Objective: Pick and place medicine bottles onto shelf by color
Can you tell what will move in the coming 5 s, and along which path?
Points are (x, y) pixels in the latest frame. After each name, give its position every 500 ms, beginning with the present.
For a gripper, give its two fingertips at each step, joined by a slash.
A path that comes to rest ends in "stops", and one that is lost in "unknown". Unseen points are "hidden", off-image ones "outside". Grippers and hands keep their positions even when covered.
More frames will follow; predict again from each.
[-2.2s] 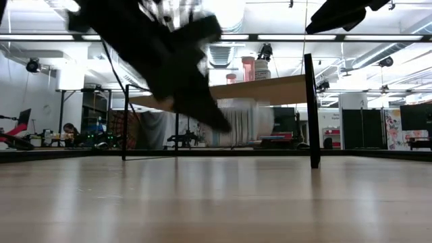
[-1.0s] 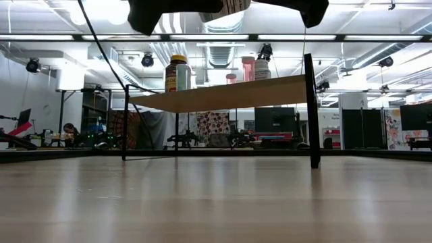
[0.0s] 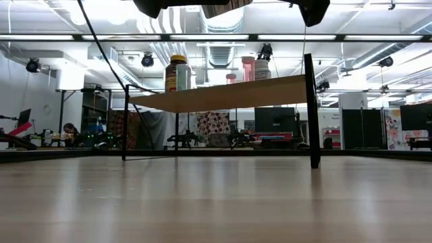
white melatonin bottle: (226, 0) hidden hidden (284, 8) (285, 45) (283, 59) (284, 60) stops
robot's right gripper: outside outside outside outside (296, 33)/(281, 30) (293, 47)/(276, 44) (294, 47)/(276, 45) (296, 46)/(279, 45) (299, 45)/(274, 43) (294, 39)/(272, 36) (296, 6)/(280, 11)

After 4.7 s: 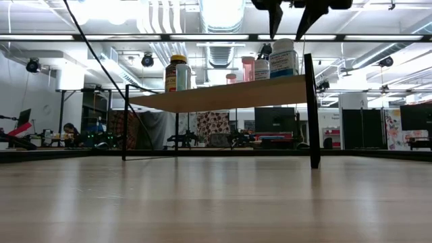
robot's left gripper: outside outside outside outside (352, 8)/outside (385, 27)/(426, 9) (402, 60)/outside (407, 96)/outside (422, 123)/outside (431, 118)/outside outside
robot's right gripper: (296, 36)/(274, 33) outside/(306, 5) (395, 0)/(357, 13) outside outside outside outside stops

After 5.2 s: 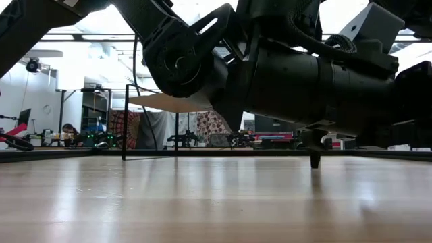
pink pill vial: hidden hidden (308, 15) (244, 32) (159, 60) (155, 83) stops
robot's left gripper: outside outside (402, 7)/(417, 1) outside (162, 48)/(167, 48) (158, 65)/(163, 65) (159, 70)/(164, 70) (158, 70)/(167, 70) (158, 59)/(171, 59) (155, 32)/(168, 31) outside

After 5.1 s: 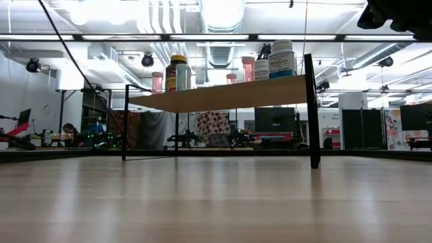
amber pill vial: hidden hidden hidden hidden hidden hidden hidden hidden (382, 28) (271, 22) (218, 45)
robot's right gripper: outside outside outside outside outside outside outside outside outside/(386, 17) (281, 3)/(265, 10) (218, 26)/(216, 27)

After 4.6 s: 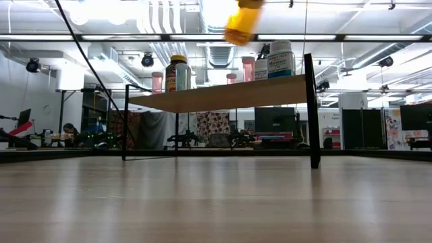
amber pill vial: (243, 21) (212, 51) (215, 61) (218, 68) (219, 74) (219, 74) (219, 73) (216, 72) stops
robot's right gripper: outside/(245, 5) (217, 35)/(215, 35) (224, 48)/(222, 51) (223, 55)/(222, 58) (222, 54)/(221, 58) (219, 43)/(218, 45) (219, 53)/(219, 53) (216, 52)/(216, 52) (215, 41)/(215, 41) outside outside

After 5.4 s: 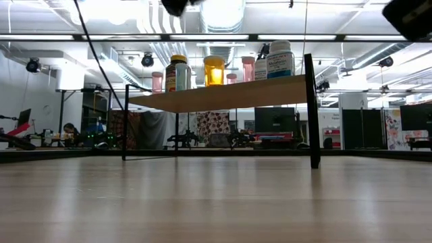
small white bottle: hidden hidden hidden hidden hidden hidden (319, 10) (308, 35) (297, 60) (294, 67) (294, 68)
robot's right gripper: outside outside outside outside outside outside outside (282, 24)/(284, 27) (291, 51)/(293, 54) (290, 63)/(292, 66) (286, 65)/(288, 67)

